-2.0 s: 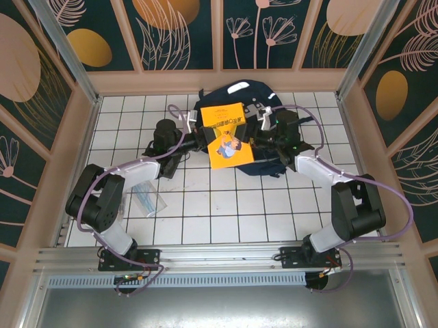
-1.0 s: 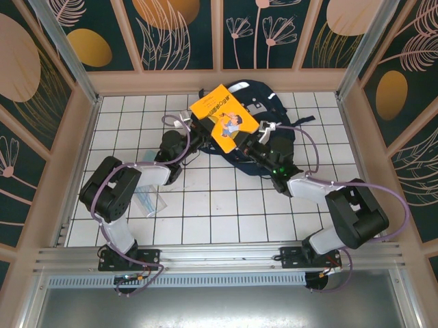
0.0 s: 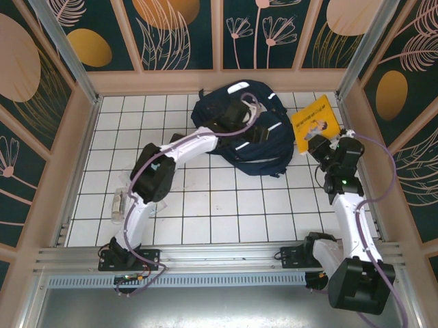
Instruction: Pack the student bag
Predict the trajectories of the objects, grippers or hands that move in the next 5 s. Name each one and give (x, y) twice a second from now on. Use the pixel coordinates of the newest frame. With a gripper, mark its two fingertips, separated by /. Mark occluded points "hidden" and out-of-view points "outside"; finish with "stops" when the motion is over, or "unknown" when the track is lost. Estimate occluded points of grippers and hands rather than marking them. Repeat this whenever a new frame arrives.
yellow picture book: (317, 125) (318, 133) (317, 136) (295, 140) (264, 137) (250, 128) (250, 127) (250, 127) hidden hidden hidden
left gripper: (268, 134)/(261, 137) (266, 152)/(259, 156) (257, 124)/(254, 127) (256, 111)/(254, 114) (259, 108)/(257, 111) (260, 107)/(258, 111) (261, 105)/(259, 109) (252, 109)/(248, 115) (229, 125)/(224, 134) (217, 139)/(212, 146) (217, 142)/(213, 148)
right gripper: (311, 139)/(312, 142) (313, 146)/(315, 149) (313, 150)/(314, 152) (294, 151)/(295, 154) (268, 146)/(270, 148) (258, 137)/(260, 141) (270, 131)/(272, 137) (287, 126)/(289, 134) (283, 131)/(285, 140) (270, 133)/(273, 142) (260, 138)/(264, 148)

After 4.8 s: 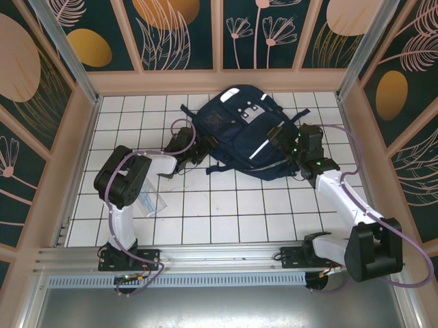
left gripper: (217, 141)/(211, 149) (218, 144)/(216, 147) (222, 140)/(220, 142) (222, 140)/(220, 143) (222, 139)/(220, 142) (224, 141)/(222, 143) (220, 139)/(219, 141) (219, 123)/(218, 126) (211, 112)/(210, 116) (211, 120)/(208, 126) (212, 132)/(209, 140)
right gripper: (270, 132)/(273, 141) (246, 148)/(250, 157) (226, 163)/(231, 169) (220, 165)/(225, 169) (223, 167)/(226, 170) (229, 172)/(231, 174) (237, 180)/(239, 182) (248, 182)/(250, 184) (213, 165)/(216, 169) (206, 162)/(209, 165) (209, 162)/(212, 165)

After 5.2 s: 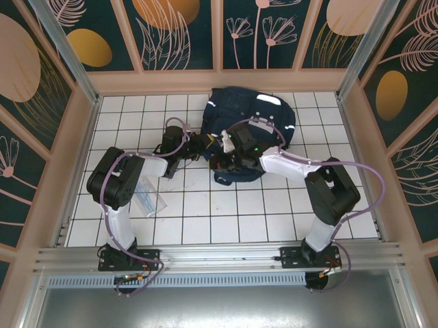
navy blue backpack: (247, 133) (247, 131) (240, 131) (235, 129) (233, 127) (230, 127) (234, 131) (237, 149) stops
left gripper: (213, 137)/(209, 146) (210, 132)/(209, 135) (204, 129)/(203, 132) (199, 126)/(198, 129) (199, 126)/(198, 129) (196, 127)/(195, 129) (200, 132)/(199, 135) (203, 144)/(202, 148) (209, 126)/(206, 135) (220, 142)/(218, 148) (222, 138)/(220, 142)
right gripper: (210, 162)/(213, 165) (237, 176)/(239, 178) (253, 176)/(255, 178) (263, 170)/(266, 171) (270, 153)/(272, 155) (274, 143)/(276, 145) (275, 135)/(276, 137) (273, 131)/(275, 134) (269, 137)/(272, 142) (266, 150)/(270, 155) (264, 153)/(267, 157)

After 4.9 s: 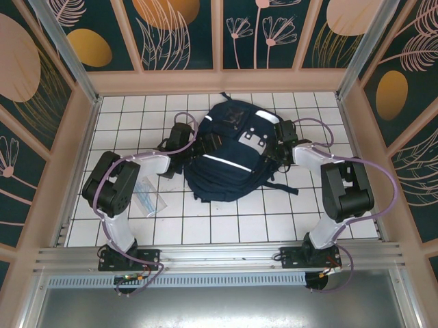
navy blue backpack: (235, 150) (239, 148) (243, 145) (242, 145) (242, 145) (235, 146) (229, 148) (229, 152) (229, 152) (229, 152) (246, 147)
black rectangular case: (172, 156) (172, 156) (172, 156) (172, 156) (172, 156) (168, 154) (164, 152) stops
left gripper: (221, 139)/(219, 143) (224, 131)/(222, 135) (227, 124)/(226, 127) (225, 124)/(224, 127) (226, 124)/(224, 128) (222, 122)/(221, 125) (219, 119)/(218, 122) (222, 116)/(221, 120) (219, 113)/(218, 120) (212, 141)/(209, 148) (232, 117)/(231, 121)
right gripper: (264, 152)/(268, 156) (263, 158)/(266, 162) (263, 161)/(266, 165) (261, 156)/(264, 161) (258, 154)/(261, 158) (251, 155)/(254, 160) (244, 157)/(246, 161) (242, 161)/(244, 165) (264, 142)/(268, 148) (266, 135)/(270, 141) (281, 148)/(283, 151)

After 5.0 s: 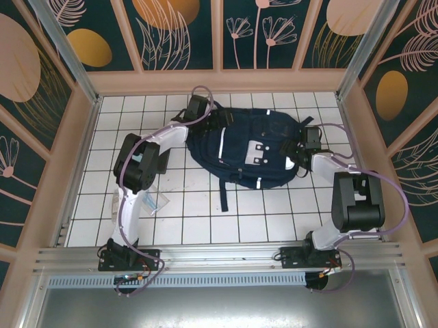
navy blue backpack: (246, 147) (238, 143) (233, 142) (232, 141) (232, 141) (232, 140) (233, 139) (237, 139) (239, 139) stops
left gripper: (232, 117)/(231, 121) (233, 141)/(227, 147) (228, 161)/(223, 165) (224, 165)/(220, 169) (222, 167)/(220, 169) (219, 166)/(217, 168) (213, 163)/(211, 165) (210, 157)/(208, 160) stops
right gripper: (281, 148)/(283, 151) (273, 152)/(275, 156) (270, 154)/(272, 158) (269, 154)/(271, 158) (269, 154)/(271, 158) (269, 154)/(271, 158) (269, 154)/(271, 158) (273, 154)/(276, 157) (276, 153)/(279, 156) (277, 153)/(279, 156) (281, 149)/(283, 152)

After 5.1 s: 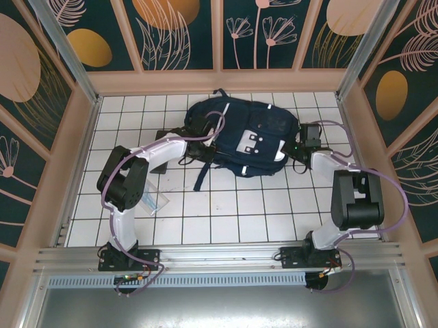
navy blue backpack: (242, 136) (244, 134) (245, 134) (245, 134) (245, 134) (245, 134) (245, 134) (244, 134) (244, 133) (254, 133) (257, 133)
left gripper: (213, 156)/(211, 158) (208, 155)/(206, 157) (214, 153)/(211, 157) (222, 144)/(218, 150) (221, 146)/(217, 152) (218, 151)/(215, 155) (216, 152)/(214, 155) (213, 152)/(211, 154) (218, 156)/(216, 159) (241, 156)/(239, 159) (246, 156)/(244, 159)
right gripper: (282, 148)/(284, 151) (285, 143)/(287, 146) (285, 143)/(287, 146) (285, 143)/(287, 146) (285, 143)/(287, 146) (285, 143)/(287, 146) (285, 143)/(287, 146) (284, 141)/(286, 145) (288, 120)/(290, 123) (281, 134)/(284, 144) (254, 156)/(261, 177)

